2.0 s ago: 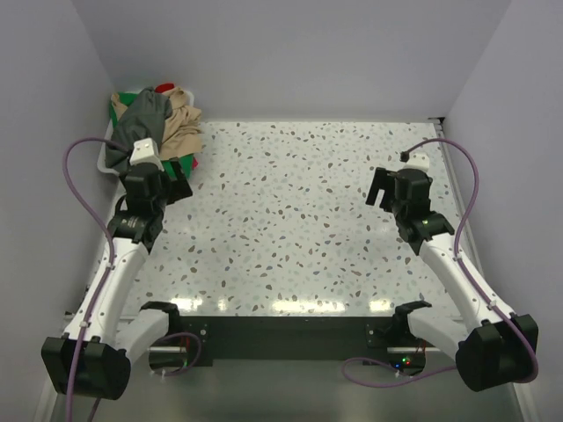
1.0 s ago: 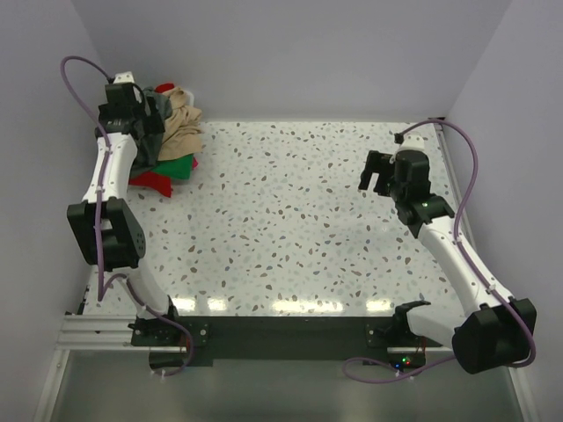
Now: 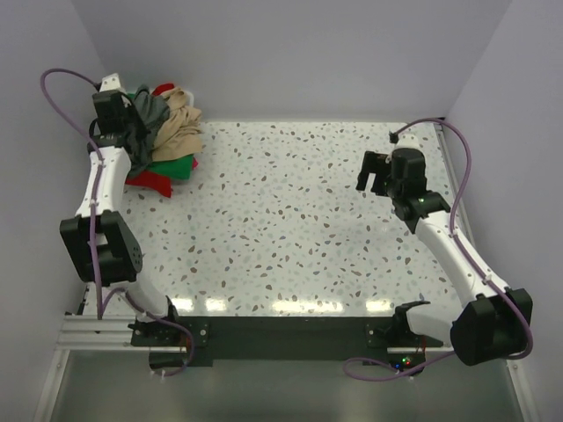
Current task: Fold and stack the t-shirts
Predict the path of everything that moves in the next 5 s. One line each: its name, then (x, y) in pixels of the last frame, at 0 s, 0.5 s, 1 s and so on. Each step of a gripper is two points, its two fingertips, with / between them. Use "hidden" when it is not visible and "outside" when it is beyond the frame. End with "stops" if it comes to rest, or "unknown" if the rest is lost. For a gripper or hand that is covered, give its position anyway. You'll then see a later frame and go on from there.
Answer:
dark grey t-shirt: (139, 128) (170, 133) (268, 164) (306, 199) (306, 214) (306, 214) (306, 214) (306, 214) (306, 214) (303, 213) (279, 206)
robot's left gripper: (142, 126)/(142, 126) (192, 89)/(192, 89) (245, 84)/(245, 84) (227, 193)/(247, 190) (282, 205)/(302, 207) (293, 195)/(308, 198) (295, 192)/(307, 194) (293, 183)/(305, 185) (296, 190)/(308, 191) (302, 193)/(303, 194) (270, 167)/(270, 167)
robot's right gripper: (360, 176)/(390, 179) (360, 169)/(389, 172) (364, 169)/(394, 173) (362, 199)/(392, 202) (349, 219)/(370, 222) (349, 215)/(366, 218) (350, 206)/(366, 210) (350, 206)/(367, 210) (349, 206)/(366, 210) (350, 205)/(366, 210) (349, 190)/(366, 194)

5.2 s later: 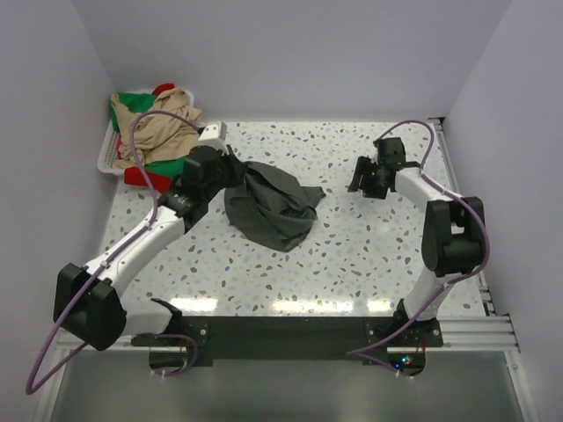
dark grey t-shirt: (271, 204) (265, 208) (260, 212) (271, 176) (279, 140) (298, 167) (315, 192) (315, 198) stops
robot's left gripper: (247, 167)/(247, 167) (237, 191)/(237, 191) (231, 195)/(231, 195) (225, 186)/(225, 186) (150, 146)/(150, 146) (164, 142)/(164, 142) (207, 146)/(227, 142) (288, 214)/(301, 221) (287, 230)/(298, 237) (287, 232)/(293, 236) (280, 221)/(280, 221)
robot's right gripper: (349, 190)/(365, 195) (329, 191)/(342, 195) (302, 186)/(313, 190) (307, 181)/(307, 181) (409, 77)/(409, 77) (444, 73)/(444, 73) (396, 154)/(399, 156) (385, 171)/(397, 177) stops

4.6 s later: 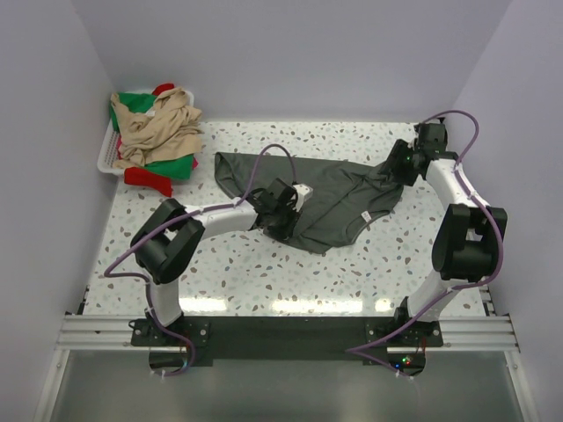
dark grey t-shirt: (315, 198) (313, 198) (304, 201) (300, 202) (300, 202) (290, 200) (283, 202) (275, 206) (267, 209) stops
robot's left gripper: (288, 233)/(291, 235) (278, 214)/(278, 214) (221, 195)/(221, 195) (217, 200)/(217, 200) (217, 201)/(217, 201) (194, 193)/(194, 193) (163, 183)/(163, 183) (183, 222)/(183, 222) (188, 219)/(188, 219) stops
robot's right gripper: (380, 172)/(393, 179) (383, 171)/(395, 177) (388, 170)/(401, 177) (365, 176)/(376, 181) (349, 186)/(359, 189) (357, 172)/(357, 172) (369, 162)/(369, 162) (354, 202)/(362, 206) (341, 223)/(351, 227) (342, 232)/(351, 235) (345, 233)/(346, 234)

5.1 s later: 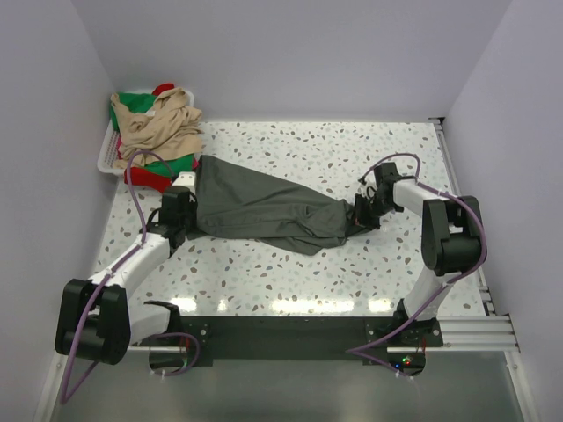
dark grey t-shirt: (267, 209) (289, 201) (303, 129) (298, 132) (327, 184) (330, 117) (332, 130) (328, 179) (323, 228) (321, 217) (320, 207)
robot's left gripper: (188, 218)/(188, 218) (190, 170)/(190, 170) (161, 82)/(161, 82) (139, 55)/(139, 55) (205, 104)/(205, 104) (187, 98)/(187, 98) (163, 73)/(163, 73) (221, 119)/(234, 121) (255, 155)/(276, 159) (238, 221)/(259, 219) (236, 203)/(257, 200)
robot's right gripper: (347, 234)/(347, 234) (366, 158)/(366, 158) (435, 60)/(435, 60) (520, 26)/(520, 26) (428, 66)/(428, 66) (479, 43)/(479, 43) (538, 18)/(538, 18) (402, 83)/(407, 84) (372, 134)/(400, 139) (364, 194)/(390, 202) (356, 190)/(381, 199)

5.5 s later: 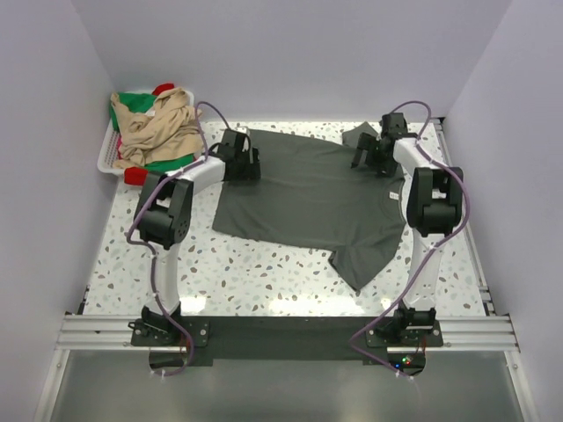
robot's left gripper: (237, 178)/(258, 177) (224, 184)/(245, 183) (209, 226)/(221, 224) (213, 227)/(221, 226) (220, 227)/(220, 227) (216, 227)/(216, 227) (216, 230)/(216, 230) (220, 230)/(220, 230) (220, 230)/(220, 230) (217, 234)/(217, 234) (213, 241)/(213, 241)
robot's right gripper: (353, 167)/(377, 175) (347, 162)/(370, 169) (352, 148)/(377, 156) (352, 162)/(377, 171) (355, 184)/(381, 193) (342, 244)/(367, 251) (348, 273)/(366, 278) (356, 277)/(368, 282) (358, 283)/(368, 287) (361, 284)/(362, 284) (368, 283)/(368, 283)

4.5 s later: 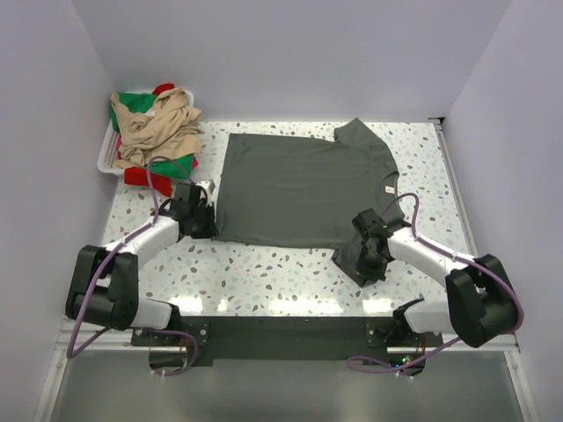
dark grey t-shirt: (314, 196) (308, 201) (306, 209) (310, 202) (312, 195) (312, 190) stops
robot's left gripper: (217, 234)/(217, 234) (213, 242)/(213, 242) (211, 246)/(211, 246) (217, 223)/(217, 223) (213, 206)/(213, 206) (217, 198)/(217, 198) (213, 181)/(225, 179) (220, 200)/(234, 198) (222, 217)/(236, 214) stops
robot's right gripper: (362, 284)/(362, 284) (369, 283)/(369, 283) (370, 282)/(370, 282) (367, 235)/(367, 235) (365, 205)/(365, 205) (370, 191)/(370, 191) (364, 180)/(368, 182) (366, 193)/(385, 199) (382, 227)/(394, 232) (387, 235)/(390, 235) (399, 224)/(400, 224)

